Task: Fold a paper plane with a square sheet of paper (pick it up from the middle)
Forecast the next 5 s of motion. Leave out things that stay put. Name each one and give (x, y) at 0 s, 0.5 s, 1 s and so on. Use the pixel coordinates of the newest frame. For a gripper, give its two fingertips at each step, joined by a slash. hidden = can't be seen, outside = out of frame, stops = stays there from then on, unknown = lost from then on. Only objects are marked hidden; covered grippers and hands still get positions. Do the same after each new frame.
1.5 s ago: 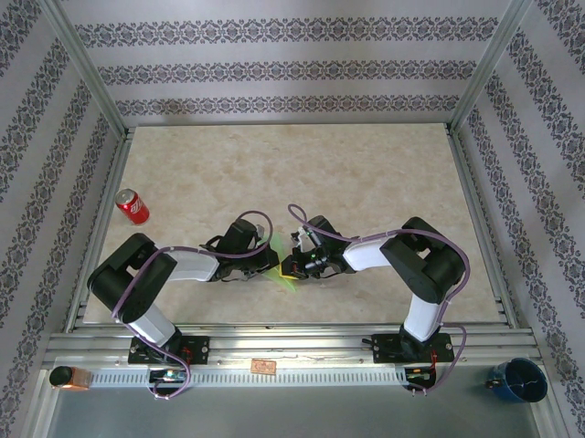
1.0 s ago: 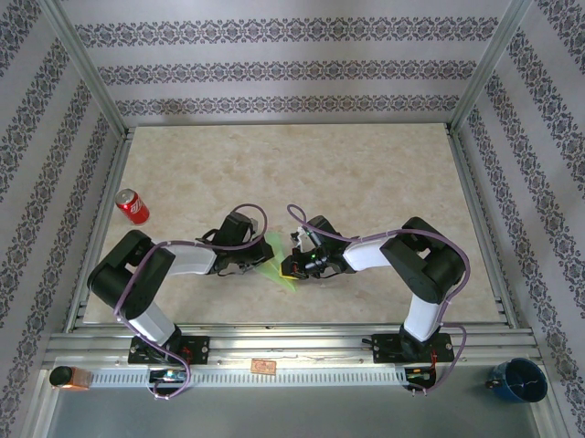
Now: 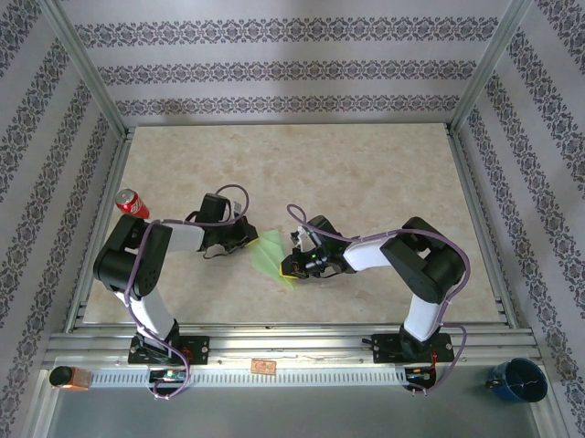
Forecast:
robot's left gripper: (257, 237)/(257, 237) (249, 224)/(250, 224) (272, 246)/(273, 246) (270, 249)/(270, 249) (270, 249)/(270, 249) (270, 249)/(270, 249) (270, 249)/(270, 249) (270, 249)/(270, 249) (270, 249)/(271, 249) (271, 249)/(271, 248) (273, 245)/(273, 245)
robot's right gripper: (281, 274)/(282, 274) (282, 274)/(282, 274) (283, 276)/(284, 276) (280, 271)/(280, 271) (274, 268)/(274, 269) (278, 271)/(278, 271) (274, 266)/(274, 266) (293, 287)/(294, 287) (295, 284)/(295, 285) (285, 279)/(285, 279) (285, 279)/(285, 279)

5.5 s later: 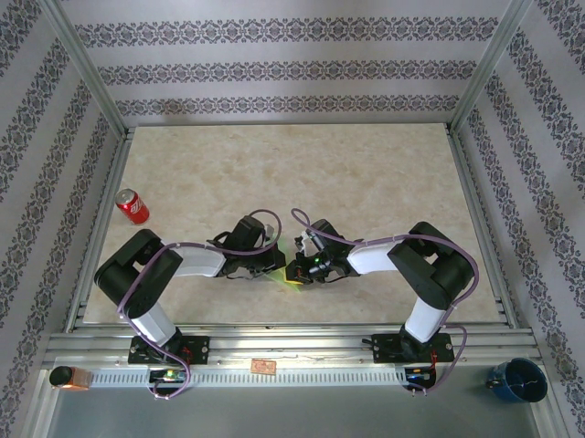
robot's left gripper: (286, 264)/(286, 264) (283, 263)/(283, 263) (271, 251)/(272, 251) (259, 240)/(260, 239) (254, 230)/(255, 229) (278, 250)/(279, 249) (278, 255)/(279, 254) stops
robot's right gripper: (285, 279)/(285, 279) (285, 279)/(285, 279) (285, 279)/(285, 279) (285, 279)/(285, 279) (285, 280)/(285, 280) (288, 278)/(289, 279) (301, 280)/(305, 282) (300, 291)/(306, 293) (301, 293)/(305, 295) (299, 292)/(303, 294) (297, 289)/(301, 291)

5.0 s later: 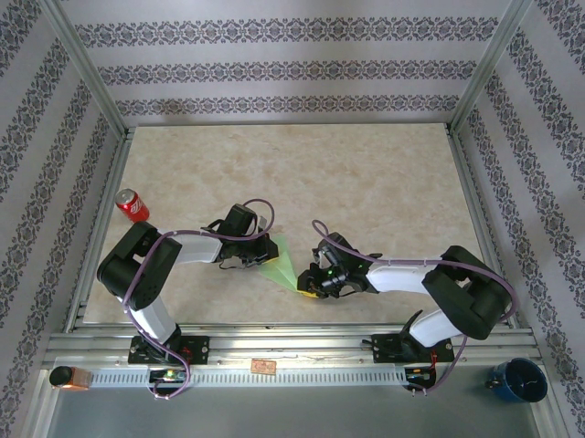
green folded paper: (277, 261) (277, 261) (278, 259) (297, 238) (316, 216) (309, 228) (303, 240) (287, 251) (282, 255) stops
robot's left gripper: (277, 256)/(278, 256) (277, 256)/(278, 255) (277, 250)/(280, 249) (273, 234)/(277, 233) (252, 236)/(262, 233) (238, 240)/(248, 236) (235, 242)/(246, 238) (233, 241)/(243, 236) (234, 242)/(244, 237) (244, 247)/(251, 244) (258, 248)/(261, 246)
robot's right gripper: (297, 289)/(301, 291) (295, 287)/(299, 289) (297, 286)/(298, 286) (309, 266)/(309, 266) (332, 251)/(333, 251) (337, 246)/(337, 245) (315, 275)/(315, 275) (292, 290)/(296, 286) (297, 264)/(302, 263) (286, 266)/(287, 266) (288, 272)/(288, 272)

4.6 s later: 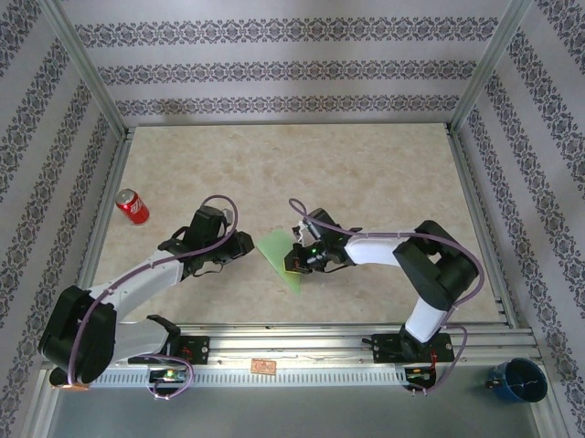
green folded paper: (282, 255) (287, 255) (292, 255) (293, 255) (293, 255) (293, 255) (293, 255) (297, 253) stops
robot's left gripper: (246, 247)/(252, 244) (262, 248)/(265, 247) (279, 249)/(282, 247) (280, 251)/(282, 250) (282, 251)/(284, 250) (282, 251)/(284, 250) (282, 251)/(284, 251) (281, 246)/(287, 243) (291, 247)/(295, 244) (292, 253)/(296, 251) (292, 253)/(295, 251)
robot's right gripper: (285, 269)/(285, 269) (289, 272)/(289, 273) (286, 269)/(287, 269) (300, 250)/(305, 253) (309, 255)/(314, 259) (302, 249)/(306, 253) (299, 243)/(300, 244) (307, 246)/(307, 247) (312, 252)/(312, 252) (310, 248)/(313, 251) (308, 247)/(309, 249)

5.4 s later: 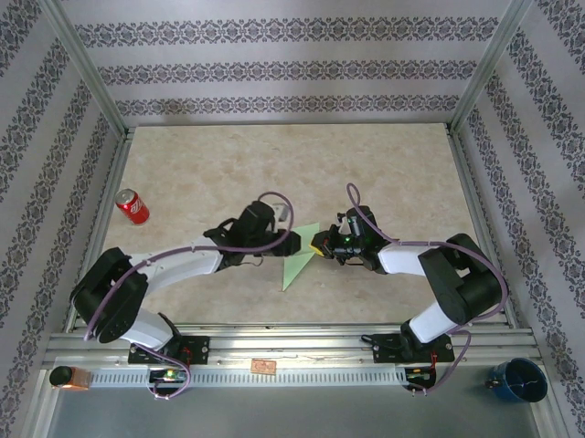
robot's left gripper: (292, 243)/(299, 243) (298, 267)/(311, 276) (294, 265)/(305, 274) (293, 268)/(299, 273) (291, 268)/(297, 273) (292, 269)/(294, 270) (291, 272)/(291, 272) (293, 271)/(293, 271) (303, 272)/(303, 272) stops
robot's right gripper: (309, 244)/(310, 244) (308, 245)/(309, 245) (308, 245)/(309, 245) (308, 245)/(308, 245) (308, 245)/(308, 245) (307, 244)/(309, 246) (320, 235)/(326, 242) (343, 226)/(357, 235) (343, 223)/(364, 235) (343, 226)/(359, 237) (320, 249)/(330, 253)

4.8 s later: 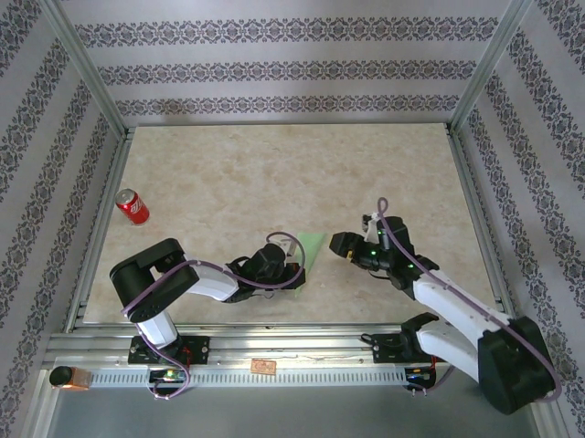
green folded paper: (305, 256) (304, 256) (301, 255) (301, 255) (300, 255) (299, 255) (298, 255) stops
robot's right gripper: (329, 242)/(341, 249) (317, 253)/(321, 255) (311, 253)/(313, 254) (302, 252)/(304, 253) (300, 248)/(301, 248) (301, 251)/(302, 252) stops

